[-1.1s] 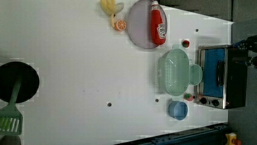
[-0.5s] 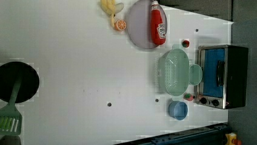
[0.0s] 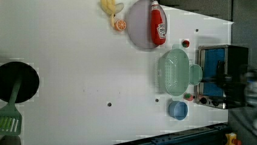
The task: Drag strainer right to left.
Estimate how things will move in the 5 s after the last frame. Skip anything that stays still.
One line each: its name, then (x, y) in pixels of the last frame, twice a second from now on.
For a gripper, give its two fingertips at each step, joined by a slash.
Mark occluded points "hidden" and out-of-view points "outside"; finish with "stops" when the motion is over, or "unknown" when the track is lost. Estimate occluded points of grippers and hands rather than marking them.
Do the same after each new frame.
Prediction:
green oval strainer: (174, 72) (174, 72) (174, 72) (171, 74) (164, 78) (158, 80) (150, 79) (140, 78) (126, 77) (115, 76) (108, 79)
black robot gripper: (200, 80)/(208, 98) (175, 75)/(179, 92) (168, 67)/(169, 85) (162, 66)/(163, 84) (154, 70)/(156, 89) (147, 72)/(149, 91) (138, 69)/(140, 88) (127, 67)/(128, 87) (112, 64)/(113, 86) (100, 65)/(102, 86) (92, 69)/(95, 90)

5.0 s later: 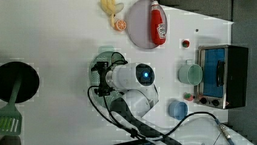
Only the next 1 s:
green oval strainer: (107, 80) (102, 80) (100, 80)
black robot gripper: (91, 70)/(94, 91) (85, 67)/(87, 89) (96, 71)/(102, 92)

